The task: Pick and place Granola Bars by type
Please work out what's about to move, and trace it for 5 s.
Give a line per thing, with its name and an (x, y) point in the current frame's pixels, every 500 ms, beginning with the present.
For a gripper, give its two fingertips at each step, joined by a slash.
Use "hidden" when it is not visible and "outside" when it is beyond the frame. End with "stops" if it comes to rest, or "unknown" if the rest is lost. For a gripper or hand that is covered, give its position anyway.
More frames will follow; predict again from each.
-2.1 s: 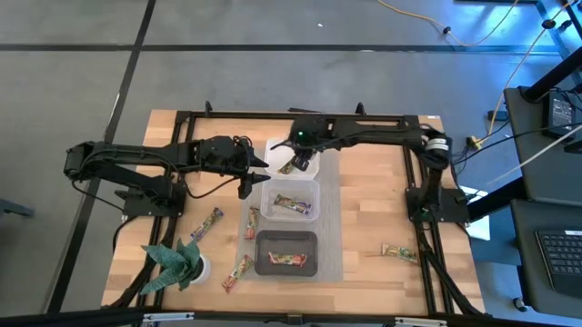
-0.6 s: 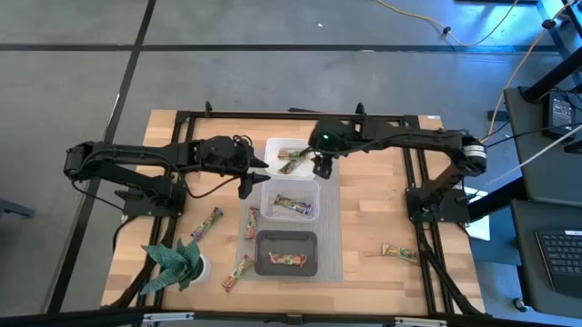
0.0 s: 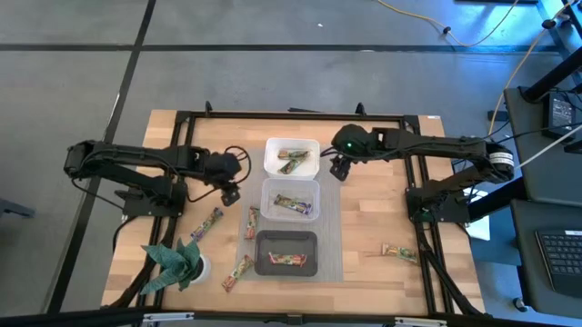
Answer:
purple granola bar: (206, 224) (206, 224) (206, 224) (206, 224) (206, 224) (211, 223) (235, 205) (270, 184) (291, 185) (292, 188) (294, 191)
robot's left gripper: (234, 180)/(239, 189) (220, 201)/(226, 209) (212, 215)/(219, 222) (206, 219)/(214, 226) (210, 220)/(215, 225) (215, 218)/(220, 223) (242, 200)/(246, 205) (273, 176)/(275, 183) (292, 184)/(293, 192) (293, 194)/(293, 201) (293, 194)/(293, 201)

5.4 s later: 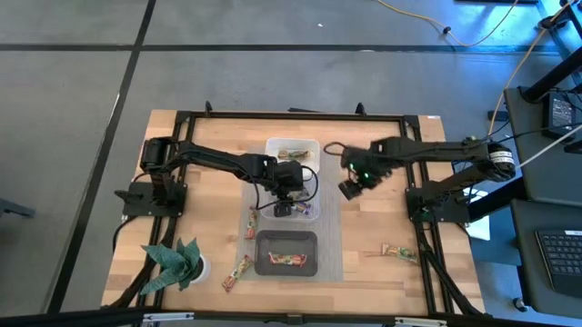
green granola bar: (399, 253) (399, 253) (399, 253) hidden hidden hidden hidden hidden hidden (319, 195) (293, 185)
robot's left gripper: (293, 191)/(294, 203) (296, 185)/(296, 198) (296, 186)/(296, 199) (296, 186)/(296, 199) (297, 186)/(297, 199) (301, 185)/(301, 198) (301, 185)/(301, 198) (301, 185)/(301, 198) (296, 181)/(296, 195) (274, 174)/(275, 188) (258, 188)/(259, 202)
robot's right gripper: (350, 195)/(361, 190) (382, 236)/(388, 223) (394, 248)/(397, 234) (392, 255)/(394, 242) (390, 255)/(393, 242) (389, 253)/(392, 240) (390, 251)/(392, 241) (387, 254)/(388, 246) (353, 235)/(356, 228) (311, 191)/(314, 183) (287, 193)/(289, 184)

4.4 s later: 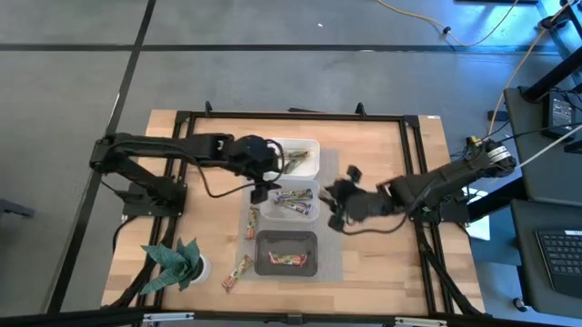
green granola bar: (326, 197) (293, 187) (293, 177) (293, 167) (293, 156) (294, 159) (295, 161) stops
robot's left gripper: (280, 173)/(280, 187) (260, 186)/(260, 200) (254, 183)/(256, 197) (252, 184)/(254, 198) (252, 189)/(255, 203) (251, 186)/(256, 200) (251, 188)/(257, 201) (245, 210)/(249, 223) (242, 234)/(247, 248) (233, 257)/(239, 270) (237, 264)/(243, 277)
robot's right gripper: (319, 199)/(323, 190) (288, 190)/(290, 182) (284, 195)/(285, 187) (286, 159)/(288, 152) (290, 146)/(293, 139) (290, 154)/(292, 147) (291, 156)/(294, 148) (290, 158)/(294, 145) (277, 152)/(281, 138) (282, 176)/(286, 161) (289, 223)/(293, 204)

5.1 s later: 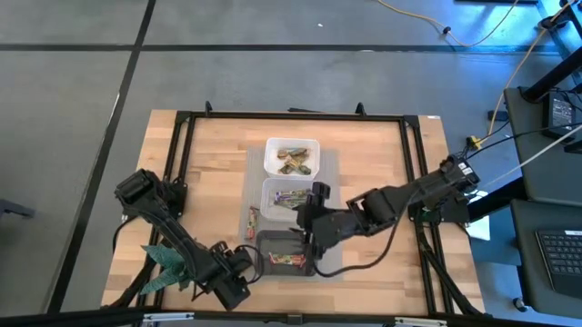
red granola bar: hidden hidden hidden hidden hidden hidden hidden (287, 247) (289, 253) (286, 258) (284, 260)
robot's left gripper: (237, 265)/(243, 278) (243, 272)/(249, 285) (238, 268)/(246, 280) (233, 266)/(242, 278) (234, 269)/(240, 276) (232, 266)/(237, 272) (251, 244)/(254, 251) (286, 242)/(288, 251) (287, 249)/(289, 257) (287, 250)/(288, 258) (285, 253)/(285, 265)
robot's right gripper: (291, 228)/(294, 209) (292, 232)/(295, 213) (292, 231)/(295, 212) (295, 230)/(298, 212) (297, 230)/(299, 211) (299, 229)/(301, 211) (299, 229)/(301, 211) (299, 230)/(301, 211) (307, 229)/(309, 211) (313, 237)/(316, 219) (320, 249)/(323, 231)

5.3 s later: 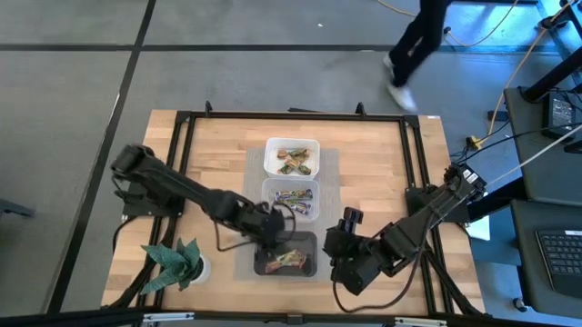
robot's left gripper: (278, 235)/(279, 247) (267, 206)/(272, 217) (242, 192)/(252, 198) (243, 207)/(254, 212) (247, 211)/(257, 215) (237, 198)/(247, 204) (234, 199)/(244, 204) (252, 211)/(260, 215) (254, 214)/(262, 218) (250, 215)/(258, 219) (249, 219)/(257, 223)
robot's right gripper: (324, 249)/(328, 231) (313, 254)/(315, 236) (335, 229)/(338, 213) (348, 204)/(352, 189) (349, 204)/(353, 189) (350, 205)/(353, 191) (351, 207)/(353, 192) (351, 205)/(353, 190) (349, 198)/(353, 183) (348, 193)/(352, 179) (348, 193)/(352, 179)

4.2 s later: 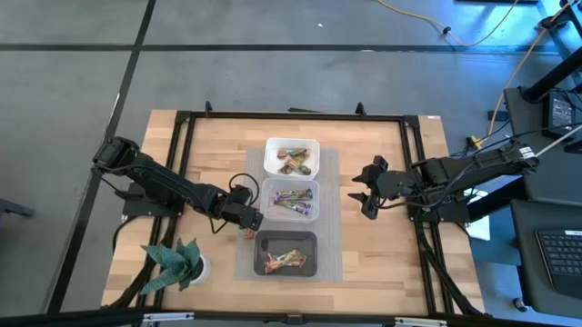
red granola bar: (252, 223) (254, 223) (255, 223) (256, 223) (256, 223) (254, 222) (258, 216) (269, 209) (288, 231) (293, 248) (292, 253)
robot's left gripper: (249, 213)/(257, 217) (249, 216)/(258, 220) (248, 220)/(257, 224) (252, 220)/(261, 224) (251, 221)/(257, 223) (253, 222)/(257, 224) (255, 213)/(257, 214) (274, 203)/(273, 206) (296, 228)/(295, 232) (297, 247)/(297, 251) (292, 257)/(293, 261)

